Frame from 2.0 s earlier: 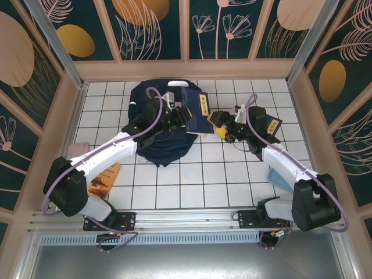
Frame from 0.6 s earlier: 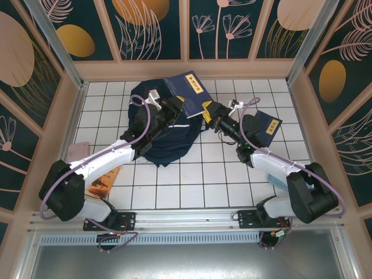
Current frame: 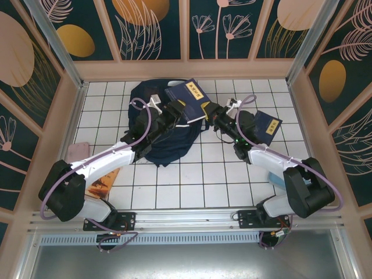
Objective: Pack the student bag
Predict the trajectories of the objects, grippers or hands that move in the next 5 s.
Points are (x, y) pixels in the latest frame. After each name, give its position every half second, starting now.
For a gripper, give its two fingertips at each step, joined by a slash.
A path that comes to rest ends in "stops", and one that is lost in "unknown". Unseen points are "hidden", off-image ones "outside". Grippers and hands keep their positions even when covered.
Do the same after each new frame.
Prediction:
navy backpack: (166, 121) (166, 121) (166, 121) (166, 121) (166, 121) (166, 121) (166, 118) (167, 117) (171, 117) (174, 117) (174, 116)
dark blue book with yellow label: (189, 101) (211, 113) (215, 121) (218, 128) (217, 130) (217, 130) (214, 133) (205, 141) (194, 133) hidden hidden
left gripper: (185, 103)/(183, 111) (181, 118)/(177, 127) (181, 132)/(176, 139) (181, 142)/(174, 148) (177, 142)/(168, 147) (176, 142)/(169, 144) (173, 135)/(171, 136) (173, 125)/(170, 126) (173, 116)/(171, 117) (173, 111)/(171, 112) (173, 109)/(171, 110)
right gripper: (201, 105)/(203, 110) (220, 115)/(222, 118) (224, 122)/(225, 125) (226, 128)/(227, 131) (225, 129)/(226, 133) (225, 129)/(226, 133) (222, 132)/(223, 135) (214, 139)/(215, 142) (205, 131)/(206, 135) (194, 123)/(195, 126) (183, 115)/(184, 120)

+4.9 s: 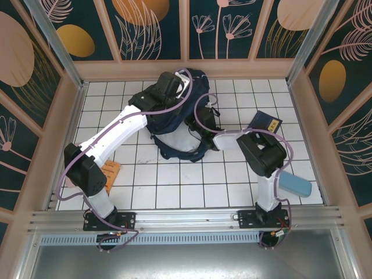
navy backpack: (174, 116) (174, 116) (175, 118) (176, 120) (175, 123) stops
dark blue book with yellow label: (264, 128) (264, 128) (264, 128) (263, 129) (262, 129) (262, 129) (242, 143) (228, 156) (228, 156) (227, 156) (224, 156)
left gripper: (173, 109)/(171, 110) (173, 109)/(171, 110) (175, 112)/(172, 113) (178, 116)/(176, 119) (182, 119)/(181, 126) (187, 122)/(186, 133) (187, 120)/(186, 131) (192, 122)/(192, 132) (207, 130)/(207, 139) (219, 141)/(219, 149) (219, 145)/(218, 153)
right gripper: (184, 116)/(185, 119) (185, 114)/(186, 122) (192, 121)/(196, 131) (207, 123)/(213, 134) (225, 119)/(232, 128) (243, 115)/(252, 122) (224, 131)/(234, 138) (220, 145)/(229, 152) (234, 148)/(239, 153) (233, 151)/(237, 156) (230, 151)/(233, 155)

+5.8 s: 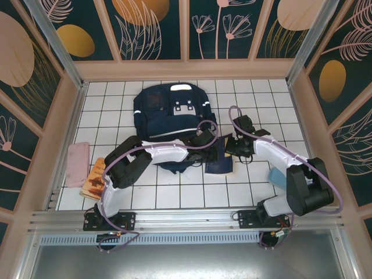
dark blue book with yellow label: (220, 155) (230, 136) (201, 123) (199, 119) (193, 111) (186, 104) (183, 100) (183, 100) (184, 100) (202, 100) (230, 110)
left gripper: (217, 151)/(216, 159) (222, 130)/(221, 139) (197, 124)/(196, 130) (193, 120)/(192, 123) (188, 113)/(187, 116) (183, 106)/(182, 109) (180, 103)/(179, 106) (180, 102)/(179, 106) (180, 103)/(179, 106) (177, 108)/(177, 115) (182, 123)/(180, 133)
right gripper: (226, 149)/(226, 153) (232, 129)/(233, 133) (213, 119)/(214, 122) (211, 114)/(213, 117) (213, 115)/(220, 124) (206, 114)/(211, 126) (198, 110)/(197, 121) (198, 109)/(199, 119) (196, 109)/(198, 117) (210, 109)/(213, 114) (233, 118)/(235, 122)

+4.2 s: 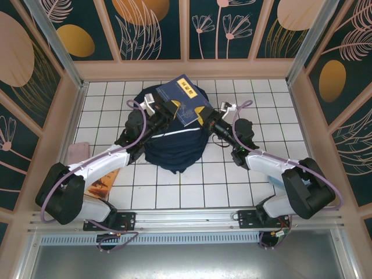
dark blue book with yellow label: (184, 101) (214, 99) (234, 114) (238, 118) (237, 119) (237, 120) (230, 126) (205, 139) hidden hidden hidden
left gripper: (180, 103)/(179, 106) (175, 112)/(175, 120) (187, 131)/(183, 140) (195, 146)/(188, 151) (190, 148)/(184, 148) (187, 144)/(184, 144) (179, 134)/(176, 135) (175, 130)/(173, 131) stops
right gripper: (195, 109)/(198, 116) (220, 109)/(223, 113) (236, 121)/(238, 124) (240, 124)/(241, 127) (239, 124)/(241, 128) (239, 125)/(240, 129) (235, 130)/(236, 134) (216, 141)/(217, 144) (196, 130)/(197, 134) (188, 127)/(189, 132) (182, 126)/(184, 133)

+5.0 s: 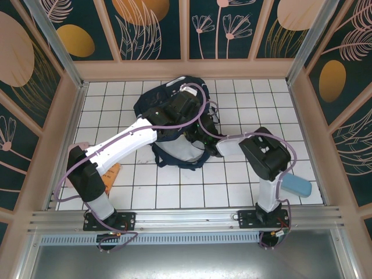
orange book: (101, 179) (101, 179) (101, 179) (101, 179) (101, 179) (103, 178) (115, 172) (127, 169) (130, 169) (140, 170) (148, 171)
left gripper: (172, 130)/(170, 131) (171, 131)/(169, 132) (189, 118)/(183, 127) (170, 130)/(164, 138) (151, 141)/(145, 148) (138, 150)/(133, 156) (152, 151)/(148, 157) (160, 152)/(155, 159) (148, 145)/(144, 152) (158, 150)/(153, 157) (163, 154)/(158, 161)
right gripper: (182, 126)/(184, 133) (195, 137)/(201, 147) (223, 138)/(227, 145) (217, 134)/(220, 142) (211, 130)/(213, 138) (206, 127)/(207, 135) (206, 126)/(206, 134) (206, 126)/(206, 134) (205, 126)/(205, 134) (203, 125)/(204, 133) (196, 127)/(197, 135)

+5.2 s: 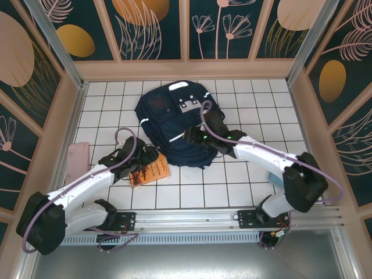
orange book: (148, 171) (148, 171) (149, 170) (149, 169) (150, 168) (151, 167) (153, 167) (153, 166) (153, 165) (153, 164) (154, 161)
left gripper: (158, 153)/(153, 160) (147, 162)/(143, 168) (144, 164)/(140, 170) (145, 163)/(141, 169) (147, 161)/(142, 167) (150, 159)/(145, 166) stops
right gripper: (185, 131)/(186, 140) (161, 147)/(164, 156) (153, 153)/(155, 163) (154, 154)/(157, 164) (155, 155)/(158, 165) (156, 155)/(159, 165) (156, 155)/(159, 164) (159, 154)/(161, 163) (161, 153)/(162, 161) stops

